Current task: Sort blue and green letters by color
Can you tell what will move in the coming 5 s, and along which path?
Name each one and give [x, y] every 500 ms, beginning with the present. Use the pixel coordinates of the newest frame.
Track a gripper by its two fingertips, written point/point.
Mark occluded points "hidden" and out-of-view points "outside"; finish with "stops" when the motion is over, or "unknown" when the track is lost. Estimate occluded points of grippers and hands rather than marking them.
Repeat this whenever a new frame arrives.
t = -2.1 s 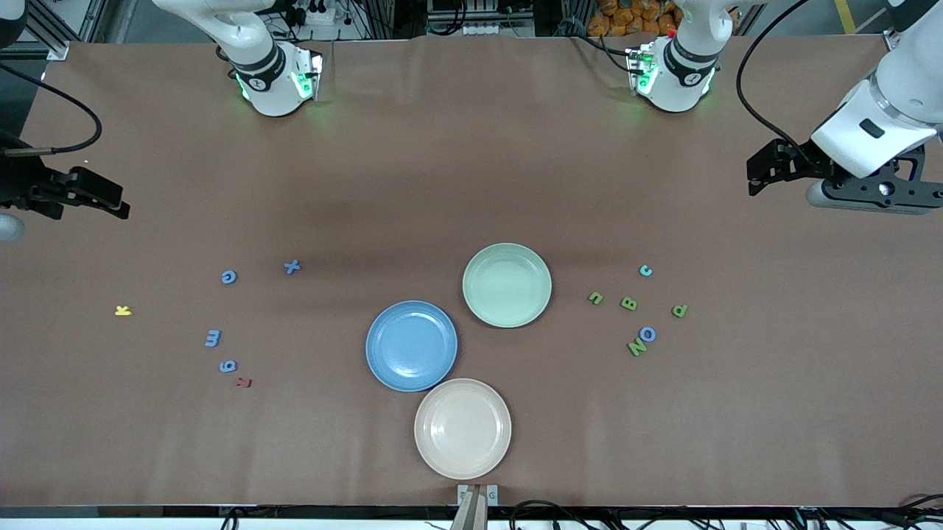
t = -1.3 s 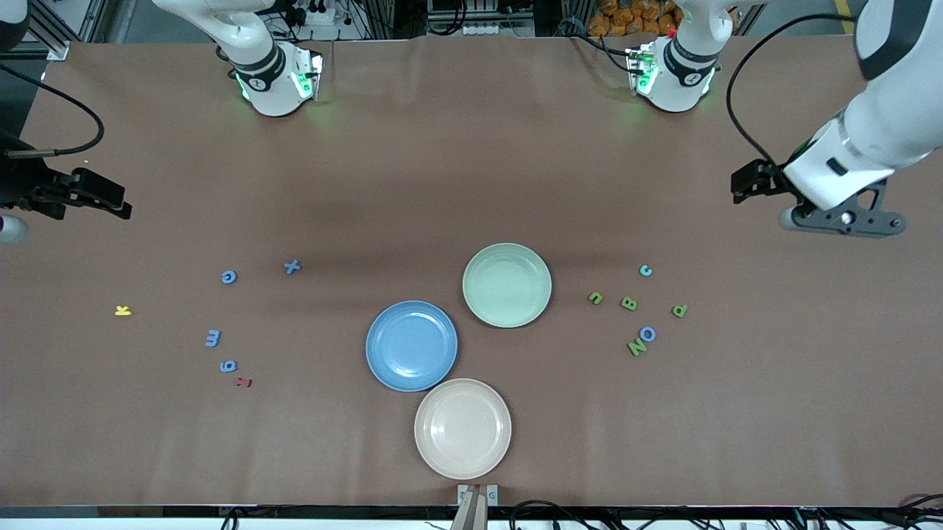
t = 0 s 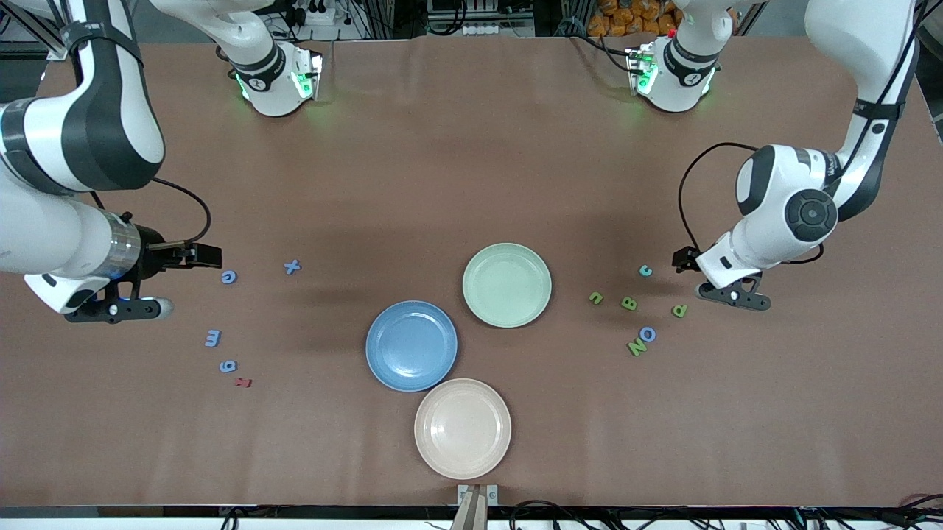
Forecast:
blue letter D: [228, 277] [228, 277] [228, 277] [228, 277] [228, 277] [229, 277] [231, 277] [229, 276] [280, 278] [345, 282] [396, 297]
robot's left gripper: [680, 270]/[721, 279] [680, 285]/[715, 295] [681, 292]/[711, 302] [677, 299]/[704, 308] [673, 305]/[697, 313] [675, 310]/[693, 316] [675, 310]/[690, 315] [676, 317]/[687, 321] [619, 308]/[631, 311] [541, 277]/[553, 278] [515, 278]/[546, 278]
robot's right gripper: [167, 265]/[218, 262] [159, 268]/[211, 258] [188, 295]/[233, 283] [221, 280]/[260, 270] [207, 272]/[244, 262] [217, 276]/[252, 266] [226, 278]/[244, 273] [226, 276]/[239, 273] [270, 274]/[283, 272] [343, 273]/[356, 275] [396, 292]/[408, 297]

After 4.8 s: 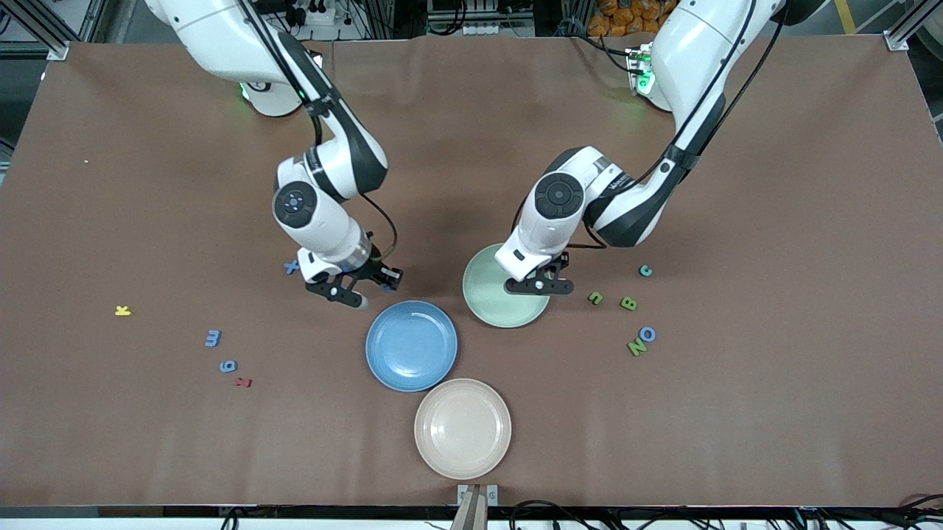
blue letter D: [387, 284] [408, 318] [413, 333] stops
blue letter X: [292, 266] [292, 266] [292, 266] hidden hidden [292, 266] [292, 266] [292, 266] [303, 278] [347, 307] [382, 331]
robot's left gripper: [516, 272]/[538, 273] [540, 291]/[581, 293] [585, 290]/[624, 302] [575, 281]/[610, 295] [577, 285]/[609, 305] [581, 286]/[608, 304] [586, 288]/[610, 304] [591, 294]/[600, 300] [569, 298]/[579, 303] [516, 277]/[526, 281] [500, 270]/[529, 279]
robot's right gripper: [384, 282]/[397, 286] [405, 316]/[417, 322] [391, 320]/[418, 333] [329, 304]/[366, 306] [281, 279]/[320, 275] [271, 275]/[309, 269] [274, 271]/[309, 265] [286, 271]/[300, 269] [289, 282]/[303, 281] [346, 302]/[360, 304] [379, 330]/[392, 334]

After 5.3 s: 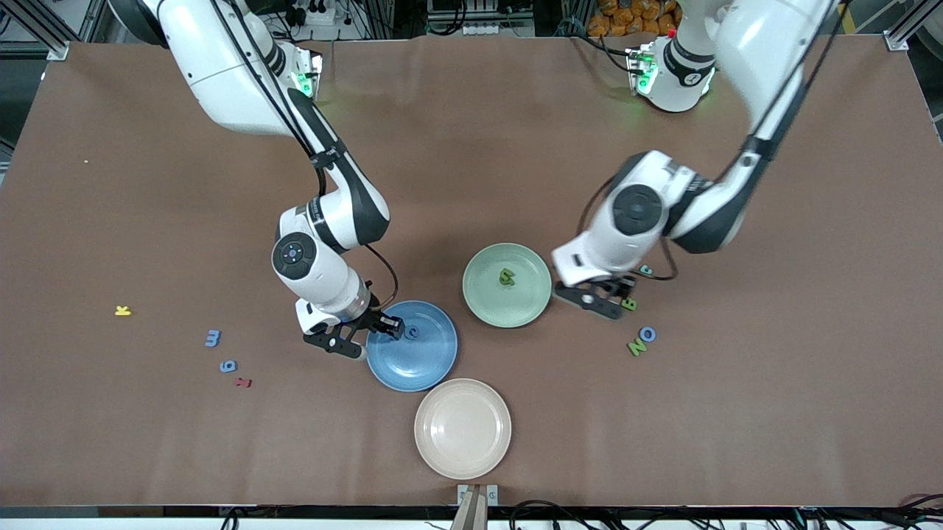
blue letter E: [212, 339] [212, 339] [212, 339] [212, 339] [212, 339] [213, 339] [226, 341] [272, 343] [338, 333] [393, 317] [403, 322]
green letter B: [628, 303] hidden hidden hidden hidden hidden hidden hidden hidden [528, 272] [528, 272]
robot's left gripper: [566, 277]/[606, 294] [622, 285]/[658, 305] [620, 284]/[653, 303] [617, 291]/[647, 308] [618, 299]/[641, 312] [623, 305]/[636, 312] [603, 304]/[616, 310] [541, 280]/[555, 285] [515, 269]/[530, 272] [542, 297]/[582, 306] [609, 316]/[647, 337]
robot's right gripper: [378, 330]/[398, 336] [344, 332]/[380, 342] [245, 334]/[279, 345] [179, 328]/[214, 336] [194, 330]/[230, 335] [202, 334]/[234, 339] [213, 338]/[223, 340] [270, 341]/[280, 343] [332, 331]/[342, 335] [389, 314]/[400, 317] [398, 322]/[415, 327]

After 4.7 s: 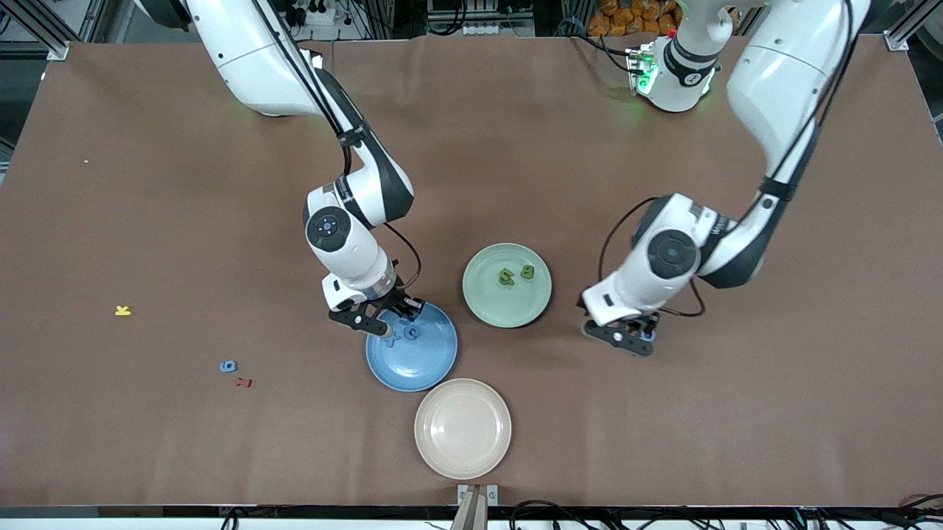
blue letter G: [228, 365] [228, 365] [228, 365] [228, 365] [228, 365] [228, 365] [228, 365] [228, 365] [233, 368] [235, 370] [271, 368]
robot's left gripper: [587, 313]/[627, 328] [612, 316]/[647, 340] [612, 316]/[647, 340] [612, 316]/[647, 340] [612, 316]/[647, 340] [612, 316]/[647, 340] [612, 316]/[647, 340] [612, 316]/[646, 339] [611, 332]/[638, 358] [612, 336]/[637, 361] [623, 345]/[638, 360]
robot's right gripper: [403, 315]/[414, 318] [380, 327]/[410, 334] [288, 352]/[325, 354] [211, 366]/[253, 365] [215, 360]/[255, 358] [213, 357]/[252, 356] [216, 356]/[254, 357] [218, 357]/[253, 359] [227, 362]/[243, 363] [228, 365]/[244, 366] [264, 363]/[280, 365]

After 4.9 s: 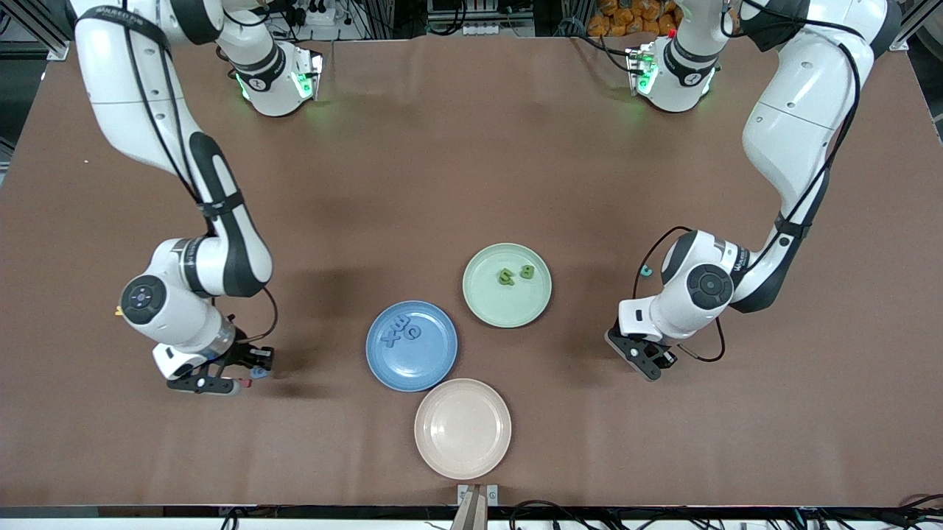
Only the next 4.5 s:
blue letter G: [259, 371] [339, 351] [397, 329] [391, 347] stops
robot's left gripper: [622, 343]/[640, 361] [625, 348]/[636, 359] [565, 332]/[578, 340] [499, 296]/[513, 301] [477, 277]/[512, 286] [535, 272]/[582, 275] [628, 240]/[684, 236] [687, 209]/[748, 202] [745, 202]/[804, 192] [793, 189]/[848, 180]
robot's right gripper: [255, 365]/[270, 367] [331, 346]/[347, 348] [393, 326]/[409, 327] [368, 331]/[404, 335] [291, 355]/[329, 355] [214, 358]/[254, 357] [143, 303]/[188, 300] [86, 227]/[138, 222] [41, 150]/[99, 144] [52, 149]/[110, 145]

